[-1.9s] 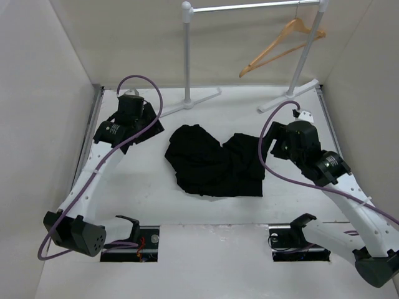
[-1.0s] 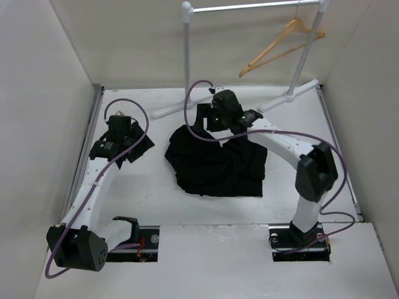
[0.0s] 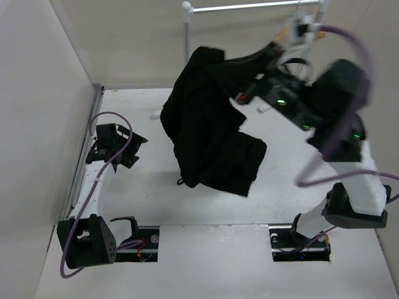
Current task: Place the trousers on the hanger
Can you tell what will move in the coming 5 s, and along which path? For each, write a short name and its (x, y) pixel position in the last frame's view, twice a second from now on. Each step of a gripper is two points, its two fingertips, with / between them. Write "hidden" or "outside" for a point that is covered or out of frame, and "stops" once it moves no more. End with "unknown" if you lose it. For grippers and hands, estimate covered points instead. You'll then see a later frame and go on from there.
black trousers: (210, 125) (232, 168) (239, 174) (232, 165) (197, 134) (215, 149) (224, 151) (223, 151) (223, 151) (223, 153) (209, 144)
robot's left gripper: (138, 156)/(146, 140) (149, 153)/(159, 139) (175, 188)/(187, 181) (153, 154)/(154, 153) (68, 94)/(69, 93) (113, 89)/(114, 88) (129, 138)/(140, 130) (126, 135)/(131, 124) (123, 127)/(124, 124) (115, 127)/(115, 126) (97, 66)/(98, 64)
robot's right gripper: (207, 61)/(208, 61) (287, 107)/(288, 107) (289, 120)/(290, 120) (281, 112)/(281, 112) (309, 107)/(309, 107) (306, 99)/(306, 99) (295, 105)/(304, 114) (243, 152)/(247, 153) (235, 158)/(240, 160) (234, 158)/(238, 159) (233, 146)/(237, 147)

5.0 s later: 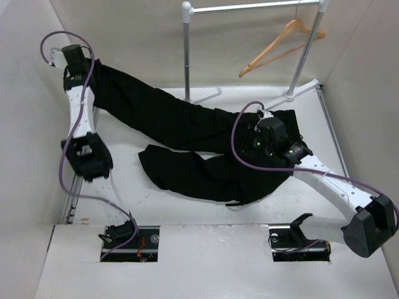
black trousers: (209, 143) (211, 147) (210, 148) (207, 148) (202, 150) (202, 150) (203, 151) (206, 152) (206, 153) (204, 154) (202, 154)
robot's left gripper: (99, 66)/(99, 64) (124, 134)/(128, 124) (147, 185)/(153, 173) (142, 151)/(143, 149) (132, 165)/(142, 159) (121, 195)/(128, 183) (123, 194)/(126, 188) (120, 188)/(122, 186) (113, 192)/(119, 180) (104, 192)/(104, 191) (92, 181)/(97, 168)
robot's right gripper: (233, 146)/(237, 147) (235, 144)/(237, 144) (222, 160)/(229, 161) (232, 164)/(243, 167) (243, 161)/(254, 166) (293, 155)/(301, 164) (296, 167)/(296, 167) (310, 163)/(315, 177) (281, 159)/(286, 164) (264, 184)/(271, 189) (269, 177)/(278, 186)

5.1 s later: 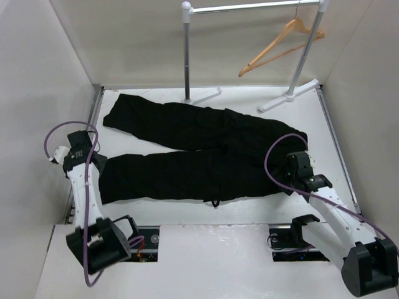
robot's left gripper: (95, 181)/(101, 168) (102, 192)/(103, 191) (94, 185)/(95, 177) (113, 136)/(116, 127) (116, 126)/(117, 123) (105, 148)/(107, 139) (102, 176)/(104, 166) (111, 215)/(111, 205) (103, 203)/(102, 200) (104, 188)/(104, 186) (103, 186)/(103, 184)
robot's right gripper: (269, 177)/(278, 185) (267, 177)/(276, 186) (274, 174)/(281, 184) (273, 176)/(278, 181) (279, 168)/(288, 178) (287, 166)/(295, 178) (273, 174)/(274, 175) (255, 177)/(265, 183) (263, 175)/(271, 182) (287, 182)/(292, 189) (289, 186)/(289, 186)

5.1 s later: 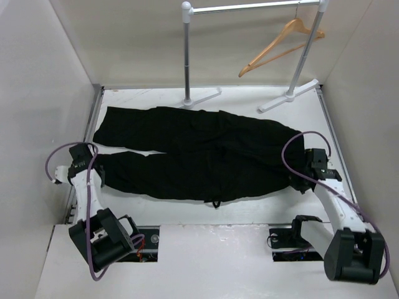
black trousers: (199, 156) (196, 157) (194, 156) (195, 152) (195, 151) (195, 151) (195, 151) (196, 151) (197, 151) (201, 146) (200, 134)
robot's left gripper: (99, 182)/(100, 181) (86, 147)/(86, 145) (111, 190)/(115, 178) (113, 171)/(113, 170) (99, 162)/(102, 152) (111, 197)/(113, 186) (101, 188)/(101, 186) (100, 184)/(101, 175) (106, 186)/(106, 184) (89, 160)/(89, 158) (86, 124)/(86, 123)
robot's right gripper: (291, 184)/(291, 184) (302, 149)/(302, 149) (291, 167)/(291, 167) (283, 171)/(283, 171) (279, 170)/(279, 170) (275, 172)/(275, 172) (279, 173)/(279, 173) (285, 176)/(285, 176) (283, 176)/(283, 176) (288, 171)/(288, 171) (293, 139)/(293, 139)

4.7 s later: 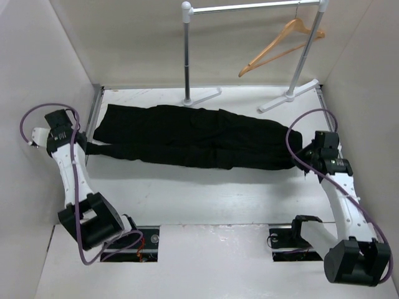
black trousers: (199, 138) (201, 129) (201, 127) (201, 126) (201, 126) (201, 136) (201, 158) (201, 159) (201, 159) (211, 157) (239, 153)
robot's left gripper: (82, 146)/(82, 144) (94, 108)/(95, 106) (103, 104)/(106, 96) (113, 146)/(116, 133) (118, 140)/(119, 131) (113, 151)/(114, 149) (106, 186)/(109, 177) (111, 166)/(117, 155) (141, 170)/(149, 160) (150, 165)/(159, 156) (165, 156)/(174, 148)
robot's right gripper: (292, 158)/(292, 158) (291, 117)/(291, 117) (286, 106)/(292, 115) (283, 137)/(290, 146) (288, 141)/(293, 149) (299, 149)/(299, 149) (302, 166)/(305, 177) (306, 151)/(312, 169) (304, 159)/(309, 173) (317, 143)/(318, 145) (326, 100)/(327, 101)

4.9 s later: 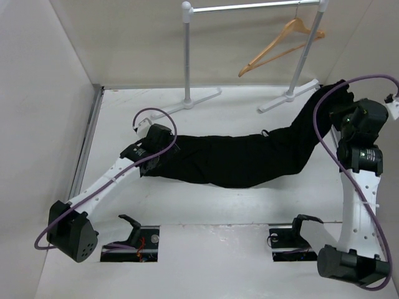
black trousers: (243, 153) (217, 157) (193, 161) (183, 164) stops
robot's left gripper: (166, 156)/(176, 148) (138, 160)/(145, 150) (121, 170)/(126, 157) (143, 155)/(151, 145) (148, 162)/(155, 153) (148, 151)/(156, 142) (202, 162)/(205, 161) (198, 180)/(202, 178) (203, 152)/(208, 148) (191, 147)/(197, 143) (167, 151)/(176, 146)
robot's right gripper: (336, 105)/(337, 107) (238, 96)/(240, 97) (146, 154)/(160, 152) (210, 135)/(212, 136) (231, 180)/(231, 181) (229, 172)/(236, 175) (223, 144)/(223, 144) (222, 140)/(222, 141) (226, 148)/(227, 148) (229, 156)/(238, 161) (259, 67)/(263, 70)

